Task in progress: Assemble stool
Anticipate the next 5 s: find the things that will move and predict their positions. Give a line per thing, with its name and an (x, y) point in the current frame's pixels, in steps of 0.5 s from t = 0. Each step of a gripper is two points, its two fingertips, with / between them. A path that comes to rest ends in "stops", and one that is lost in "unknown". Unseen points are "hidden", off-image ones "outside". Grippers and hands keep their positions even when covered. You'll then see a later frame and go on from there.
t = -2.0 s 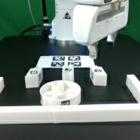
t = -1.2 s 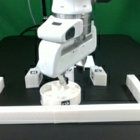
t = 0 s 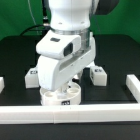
round white stool seat: (60, 93) (61, 95) (65, 95) (93, 95) (107, 96) (118, 95) (117, 95) (116, 95) stops
gripper: (67, 92)/(75, 86) (71, 89)/(71, 89) (72, 89)/(72, 89) (100, 90)/(100, 89) (115, 90)/(116, 89) (126, 89)/(126, 89) (124, 90)/(126, 88) (118, 86)/(129, 76) (106, 69)/(119, 61) (94, 70)/(109, 63) (81, 72)/(104, 70)

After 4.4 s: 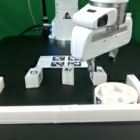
white tagged stool leg: (98, 76) (98, 76) (98, 76) (98, 76) (98, 76) hidden hidden hidden hidden (106, 65) (108, 63)
gripper: (94, 70)/(109, 63) (84, 72)/(105, 68) (81, 72)/(105, 72) (87, 73)/(111, 71) (90, 73)/(113, 71) (87, 74)/(110, 74) (92, 76)/(107, 76) (95, 77)/(106, 76) (95, 62)/(107, 60) (98, 67)/(110, 65) (101, 63)/(115, 62)

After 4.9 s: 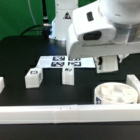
white tagged stool leg: (107, 63) (112, 65) (118, 67) (124, 68) (130, 69) (134, 71) (136, 71) (134, 73) (133, 76) (132, 78) (132, 79)
gripper: (101, 63)/(115, 61) (106, 60)/(120, 59) (112, 51)/(127, 50) (122, 59)/(134, 57) (129, 60)/outside (136, 60)/outside (134, 63)/outside (131, 64)/outside (131, 69)/outside (129, 70)/(139, 69) (125, 69)/outside

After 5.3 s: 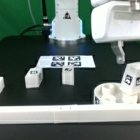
gripper: (126, 60)/outside (126, 59)/outside (128, 60)/outside (136, 66)/outside outside/(138, 60) outside/(129, 62) outside/(122, 66) (139, 73)/(127, 68) (137, 73)/(127, 68) (133, 73)/(132, 68) (130, 71)/(137, 68)

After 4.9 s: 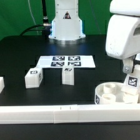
white tagged stool leg: (133, 81) (133, 81) (133, 81) (132, 81) (131, 81) (130, 81) stops
gripper: (131, 71)/(137, 68) (129, 71)/(139, 69) (127, 70)/outside (127, 69)/outside (130, 68)/outside (132, 68)/outside (130, 63)/outside (129, 59)/outside (130, 59)/outside (131, 61)/outside (138, 65)/outside

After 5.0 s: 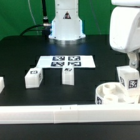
white tagged stool leg: (129, 81) (129, 81) (129, 81) (129, 81) (129, 82) (129, 82) (129, 82) (131, 81) (133, 82) (134, 82) (134, 82)
gripper: (138, 65)/outside (139, 69)/outside outside/(133, 62) (139, 76)/(126, 64) (133, 74)/(128, 68) (129, 74)/(131, 68) (127, 72)/(136, 68) (127, 71)/(139, 69) (128, 70)/outside (131, 69)/outside (133, 68)/outside

